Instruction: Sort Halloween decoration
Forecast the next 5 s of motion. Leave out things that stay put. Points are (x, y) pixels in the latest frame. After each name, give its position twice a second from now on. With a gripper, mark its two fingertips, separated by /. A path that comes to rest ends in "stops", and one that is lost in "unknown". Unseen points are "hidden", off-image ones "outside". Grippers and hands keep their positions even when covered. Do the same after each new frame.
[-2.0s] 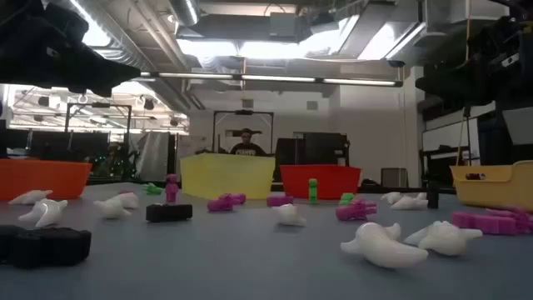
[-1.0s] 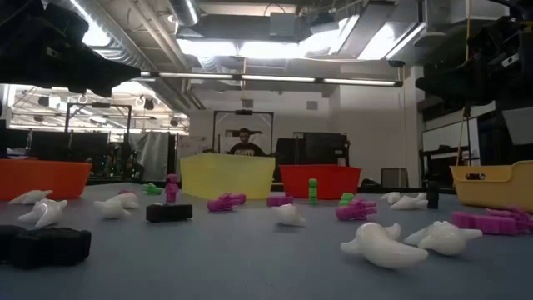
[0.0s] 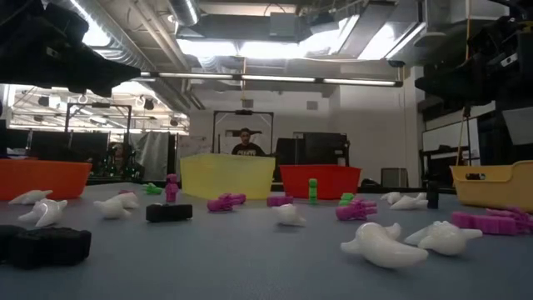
black toy figure: (432, 195) (432, 195) (432, 195) (432, 195) (432, 195) (432, 195) (432, 195) (432, 195) (431, 195) (431, 195) (414, 179)
robot's right gripper: (416, 82)/(416, 82) (420, 51)/(414, 59) (430, 12)/(416, 31) (413, 63)/(400, 77) (418, 113)/(398, 123) (433, 165)/(409, 167) (440, 192)/(416, 190) (441, 192)/(416, 191) (436, 192)/(420, 191) (431, 191)/(424, 191) (427, 189)/(423, 189)

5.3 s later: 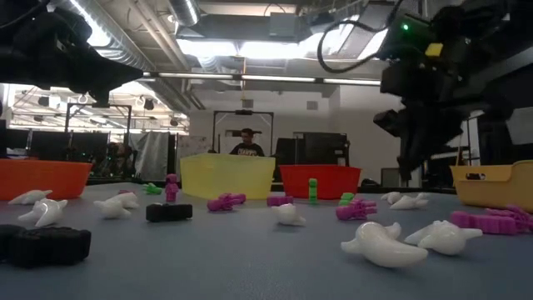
black toy figure: (405, 169) (416, 140) hidden hidden hidden hidden hidden hidden hidden hidden hidden
robot's right gripper: (406, 163)/(402, 163) (458, 128)/(454, 129) (498, 136)/(493, 137) (505, 142)/(501, 143) (507, 142)/(492, 144) (498, 142)/(477, 142) (408, 129)/(397, 128) (397, 155)/(392, 153) (386, 176)/(384, 174) (390, 190)/(388, 187) (391, 197)/(389, 193)

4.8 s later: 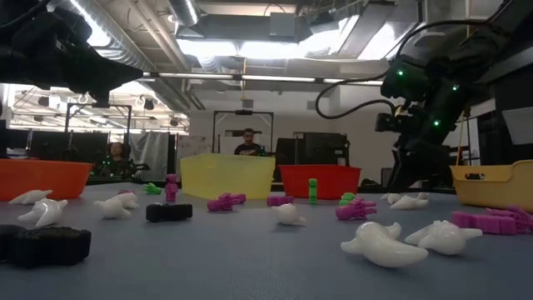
white ghost figurine: (391, 197) (391, 197) (391, 197) (391, 197) (391, 196) (395, 177) (370, 158) (333, 146) (326, 144) hidden hidden
robot's left gripper: (142, 71)/(142, 71) (142, 71)/(142, 71) (142, 71)/(142, 71) (142, 71)/(142, 71) (142, 71)/(142, 71) (142, 71)/(142, 71) (142, 71)/(142, 71) (142, 71)/(142, 71) (142, 72)/(141, 71) (144, 67)/(140, 59) (148, 45)/(142, 35)
robot's right gripper: (389, 190)/(387, 187) (392, 201)/(389, 197) (393, 202)/(390, 198) (393, 202)/(391, 199) (392, 202)/(391, 200) (398, 180)/(396, 179) (348, 129)/(348, 129) (327, 140)/(327, 140) stops

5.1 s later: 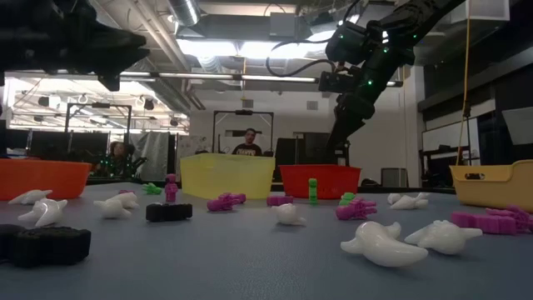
white ghost figurine: (125, 201) (125, 201) (125, 201) (125, 201) (127, 201) (131, 201) (138, 200) stops
robot's left gripper: (151, 48)/(145, 38) (184, 32)/(180, 21) (209, 59)/(207, 45) (166, 126)/(167, 112) (124, 196)/(125, 192) (137, 202)/(142, 201) (147, 200)/(154, 198) (143, 208)/(148, 208) (144, 212)/(147, 213) (148, 210)/(150, 210) (150, 209)/(152, 209)

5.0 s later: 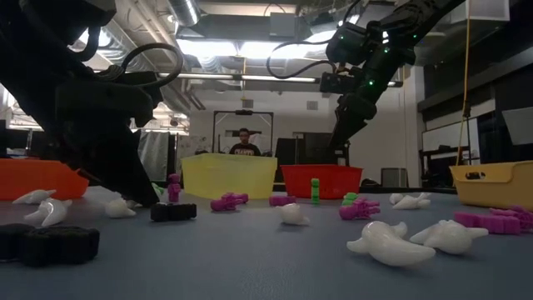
robot's left gripper: (150, 209)/(152, 209) (153, 208)/(155, 208) (155, 207)/(156, 207) (184, 192)/(186, 191) (263, 124)/(265, 123) (283, 95)/(285, 94) (322, 109)/(325, 108) (321, 136)/(327, 135) (318, 137)/(330, 135) (320, 136)/(331, 134) (326, 109)/(338, 106)
robot's right gripper: (329, 144)/(329, 142) (329, 144)/(329, 142) (329, 144)/(329, 142) (328, 141)/(328, 140) (325, 109)/(325, 111) (332, 81)/(332, 85) (344, 75)/(343, 80) (356, 76)/(353, 82) (370, 71)/(361, 78) (398, 44)/(381, 55) (403, 97)/(385, 102)

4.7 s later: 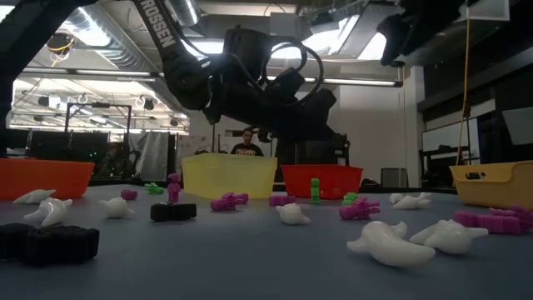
robot's left gripper: (322, 135)/(334, 132) (322, 97)/(333, 94) (288, 69)/(294, 66) (275, 56)/(280, 51) (272, 60)/(277, 55) (272, 61)/(277, 56) (272, 61)/(277, 56) (272, 60)/(277, 56) (272, 56)/(278, 51) (268, 37)/(272, 29) (268, 35)/(272, 26)
robot's right gripper: (403, 53)/(384, 63) (398, 120)/(383, 124) (401, 175)/(386, 171) (398, 195)/(386, 191) (400, 206)/(387, 202) (401, 207)/(390, 203) (399, 206)/(392, 204) (399, 206)/(395, 205) (397, 197)/(392, 197) (395, 187)/(391, 188) (395, 187)/(389, 188)

